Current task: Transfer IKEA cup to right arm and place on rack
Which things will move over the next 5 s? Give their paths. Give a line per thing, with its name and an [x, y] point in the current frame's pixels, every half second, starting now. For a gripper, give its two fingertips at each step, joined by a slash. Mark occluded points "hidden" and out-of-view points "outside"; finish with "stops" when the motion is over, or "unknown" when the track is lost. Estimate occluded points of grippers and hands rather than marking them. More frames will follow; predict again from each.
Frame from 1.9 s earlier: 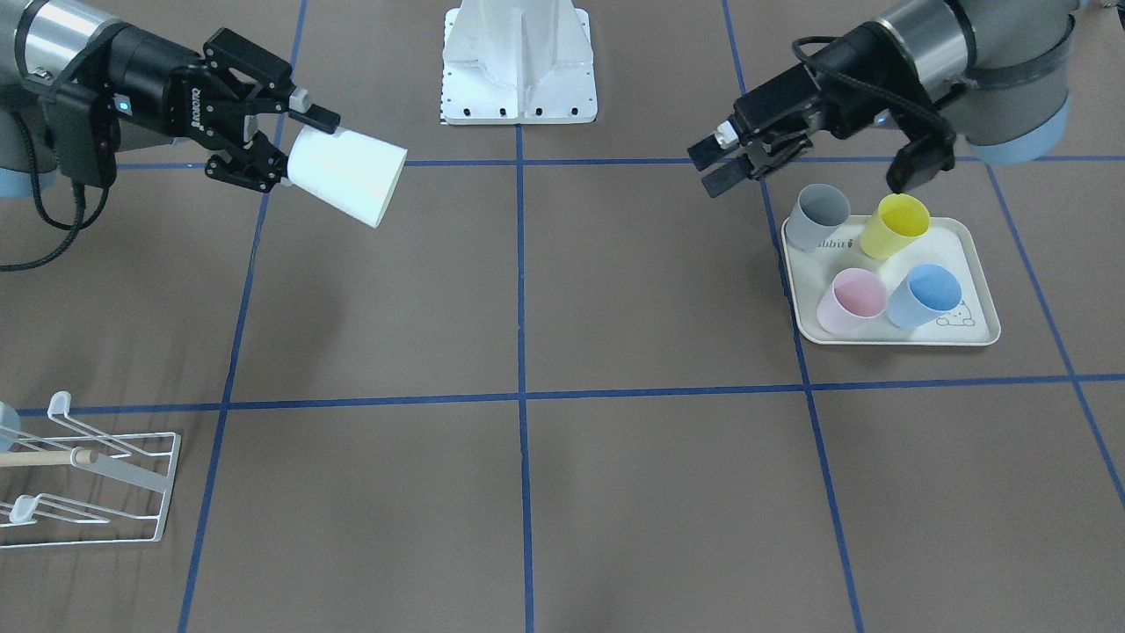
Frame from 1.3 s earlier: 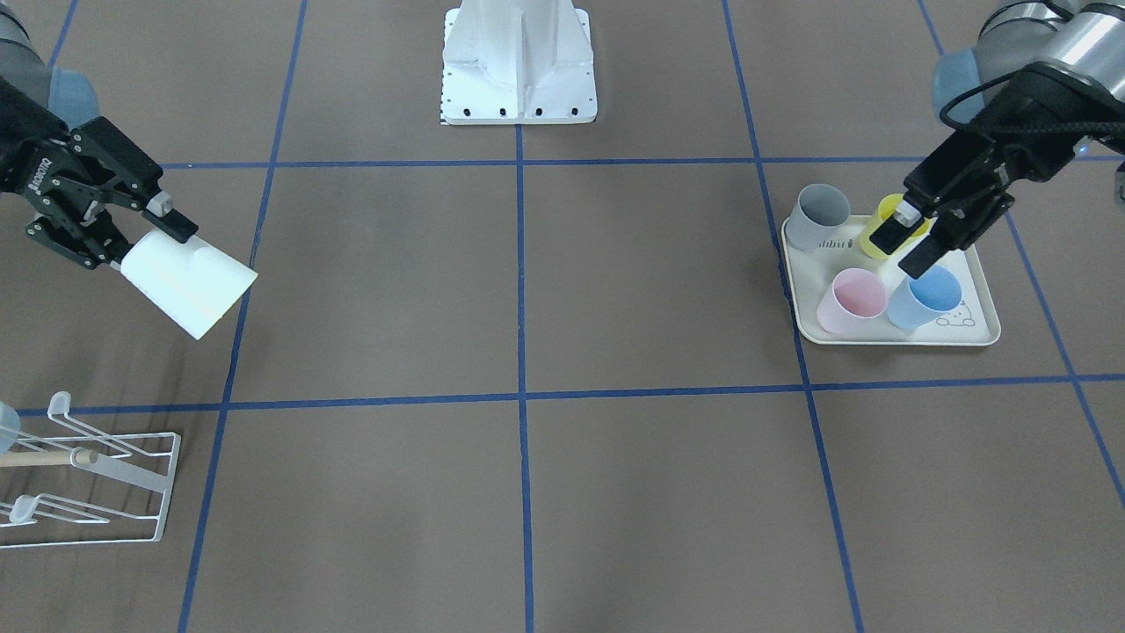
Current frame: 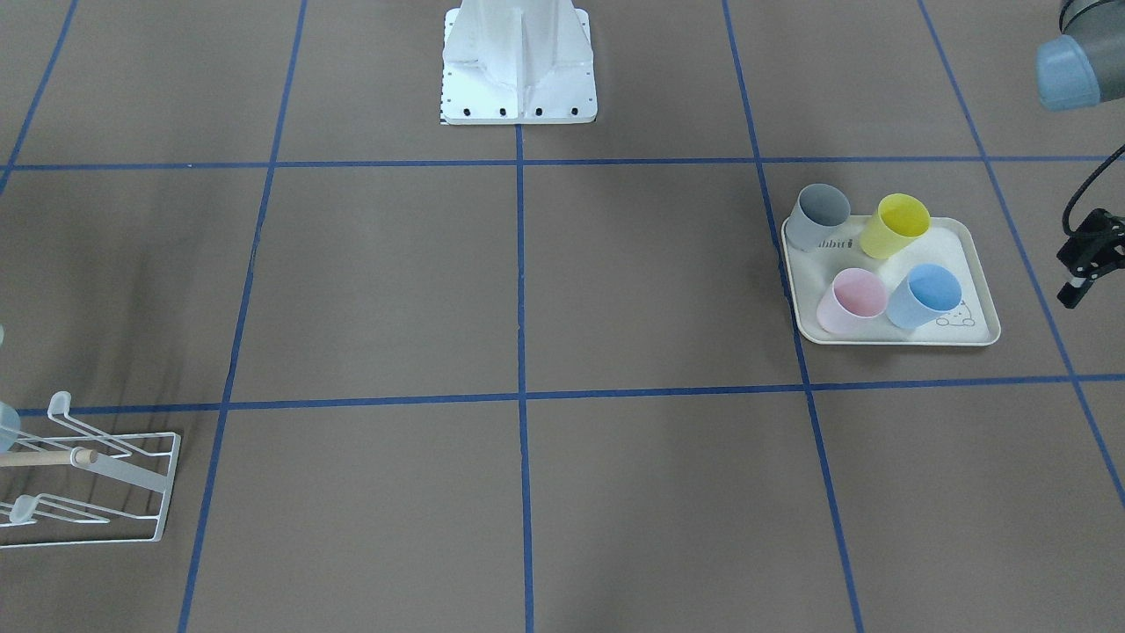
white cup: hidden hidden [2, 397] [5, 402] [9, 408] [12, 413] [14, 415] [22, 416] [31, 416] stops
robot's left gripper: outside/[1068, 303] outside/[1071, 297] outside/[1070, 296] outside/[1069, 296] outside/[1068, 296] outside/[1065, 295] outside/[1060, 293] outside/[1059, 292] outside/[1056, 287] [1120, 271]/[1050, 267] [1068, 264]/[1004, 264]
robot's right gripper: outside outside outside outside outside outside outside [1, 384]/outside outside outside outside

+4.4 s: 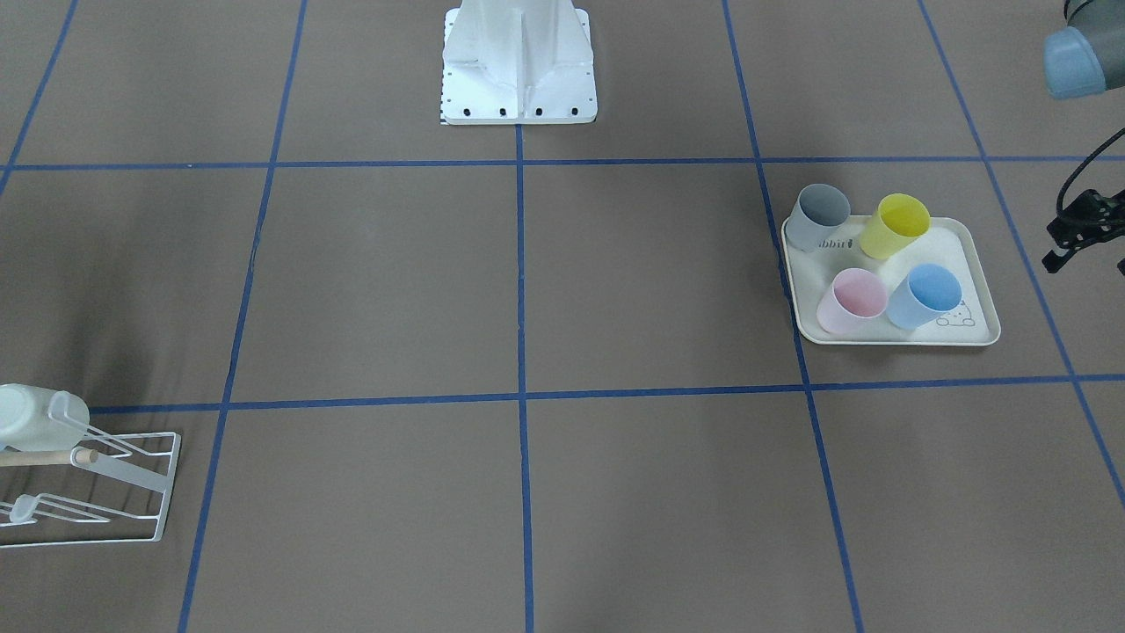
light blue cup: [923, 295] [923, 295] [923, 295] [923, 295] [922, 294] [917, 289] [912, 284] [900, 273] [878, 252] [856, 231] [752, 207]
robot's left gripper: [1121, 273]/[1051, 268] [1079, 264]/[1014, 264] [1008, 266]/[947, 266] [997, 281]/[938, 282] [990, 285]/[940, 286] [974, 288]/[943, 289] [949, 283]/[938, 283] [954, 269]/[953, 269] [1003, 252]/[1002, 252] [942, 214]/[941, 214] [780, 203]/[779, 203]
robot's right gripper: outside outside outside outside outside outside [2, 341]/outside [2, 340]/outside [7, 336]/outside [89, 297]/[5, 320] [197, 257]/[134, 285]

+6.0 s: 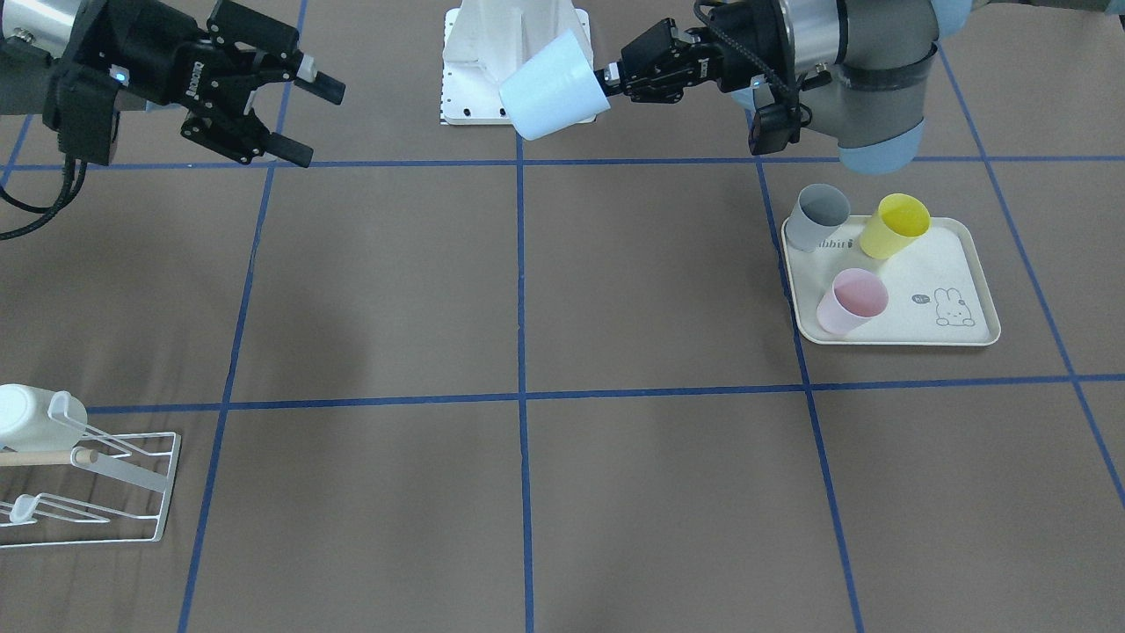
light blue cup: [554, 88] [542, 54] [537, 34] [531, 14] [525, 0] [516, 0] [514, 0] [506, 4] [487, 15] [467, 26] [404, 152]
robot's left gripper: [582, 89]/[582, 88] [569, 52]/[569, 52] [562, 7]/[562, 6] outside outside outside outside outside outside [634, 55]/[653, 30] [746, 174]/[743, 143]
robot's right gripper: [347, 98]/[316, 158] [429, 7]/[420, 84] outside/[464, 62] outside/[480, 46] outside/[489, 27] outside/[491, 25] outside/[493, 17] outside/[494, 7] outside/[491, 8] outside/[460, 39] [386, 127]/[380, 176]

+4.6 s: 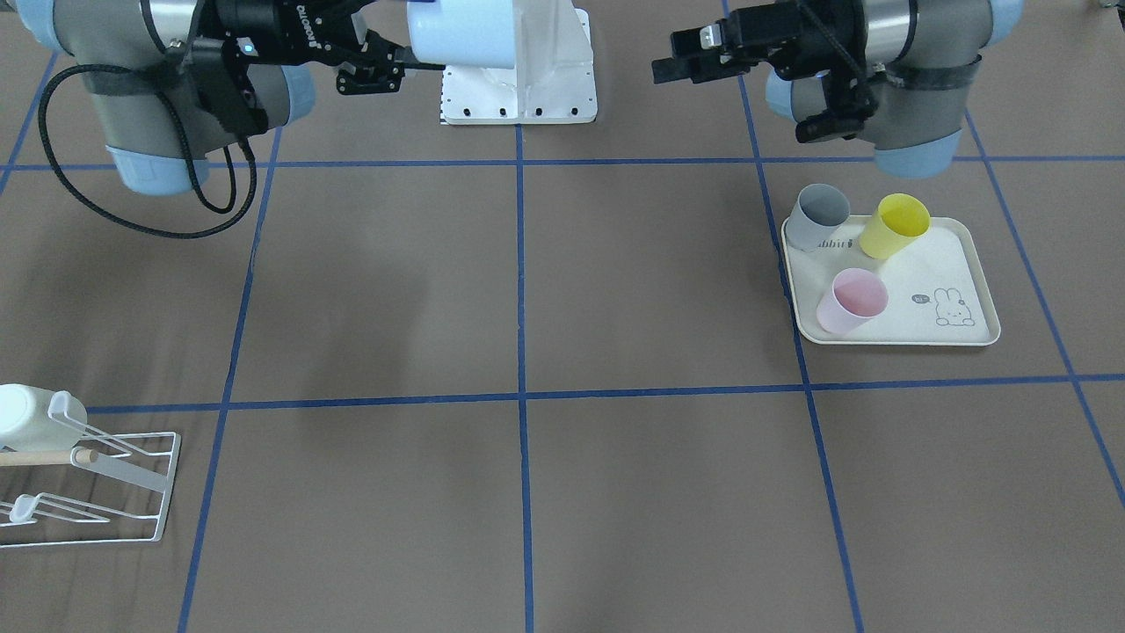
light blue cup: [464, 28] [381, 168] [238, 239] [96, 309] [63, 319] [50, 317] [51, 343] [52, 370] [51, 395] [59, 411] [81, 415]
robot's left gripper: [654, 75]/[672, 48] [776, 193]/[768, 164] [947, 259]/[922, 241] [1022, 287]/[986, 279] [1082, 304]/[1033, 302] [1108, 298]/[1054, 298] [1109, 293]/[1055, 294] [1108, 290]/[1054, 290] stops
robot's right gripper: outside/[448, 60] [363, 148]/[354, 195] [187, 232]/[165, 269] [75, 285]/[40, 305] [61, 286]/outside [56, 293]/outside [60, 331]/outside [60, 355]/outside [61, 383]/outside [61, 403]/outside [72, 408]/[7, 417]

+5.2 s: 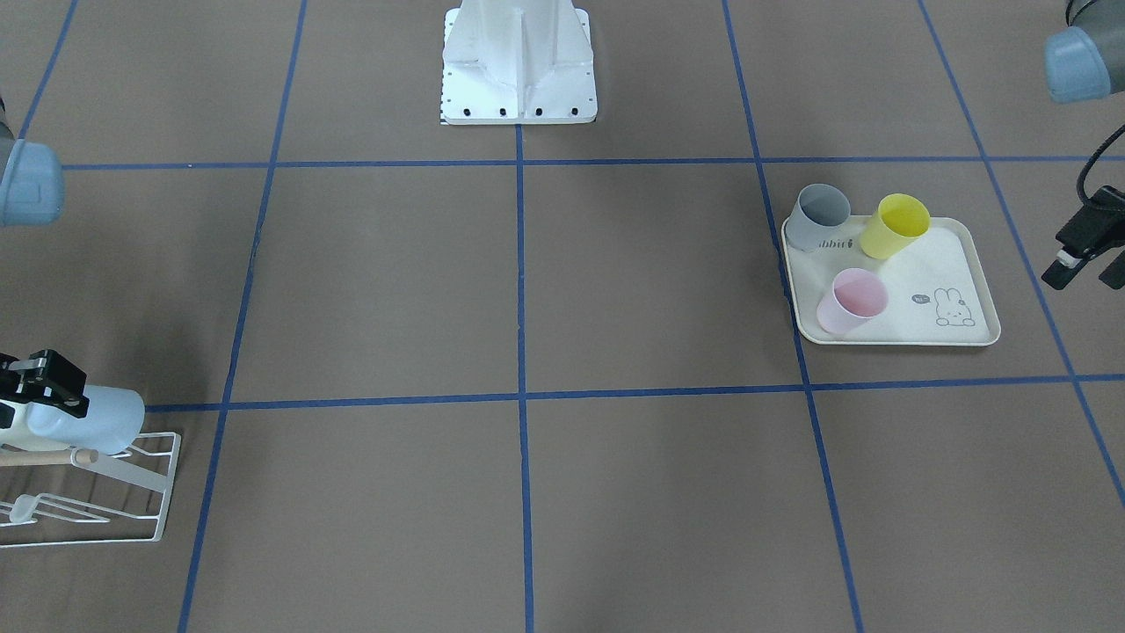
yellow cup: [895, 225] [895, 225] [895, 225] [895, 225] [895, 225] [894, 225] [891, 223] [874, 219] [835, 214] [797, 208] [727, 172]
robot's left gripper: [1107, 284]/[1053, 284] [1099, 275]/[1048, 278] [1032, 223]/[981, 229] [998, 190]/[946, 196] [963, 200]/[915, 205] [945, 212]/[904, 216] [922, 219]/[911, 220] [921, 213]/[920, 214] [949, 197]/[948, 197] [881, 205]/[880, 205] [702, 179]/[701, 178]
robot's right gripper: [77, 408]/[8, 419] [71, 398]/outside [58, 384]/outside [59, 381]/outside [60, 379]/outside [60, 370]/outside [62, 361]/outside [64, 358]/outside [77, 342]/outside [169, 254]/[91, 272] [264, 185]/[202, 214]

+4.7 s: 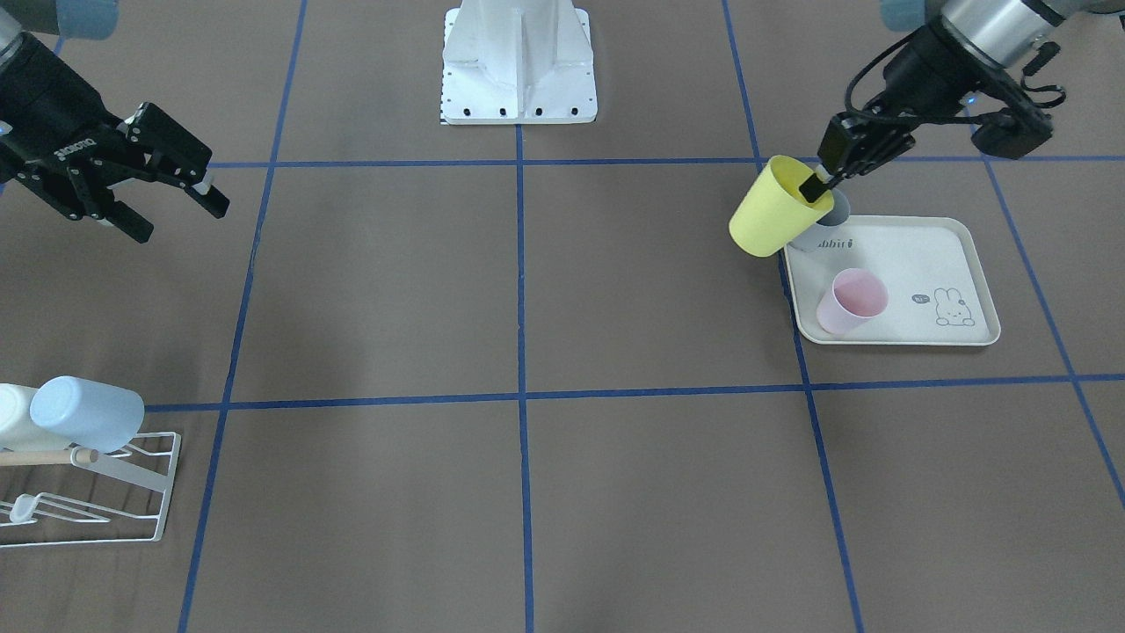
yellow cup: [779, 206] [682, 143] [585, 81] [500, 25] [489, 12] [479, 0] [476, 0] [472, 0] [471, 0] [464, 41] [453, 100]
robot's left gripper: [811, 198]/[810, 198] [628, 158]/[628, 158] [545, 73]/[545, 73] [530, 22]/[530, 21] outside outside outside outside outside [534, 23]/outside [643, 152]/[640, 128]
robot's right gripper: [220, 214]/[148, 237] [288, 166]/[239, 204] [332, 98]/[313, 157] [396, 0]/[400, 76] outside/[444, 41] outside/[454, 37] outside/[455, 35] outside/[458, 28] outside/[460, 16] outside/[456, 21] [436, 41]/[440, 94]

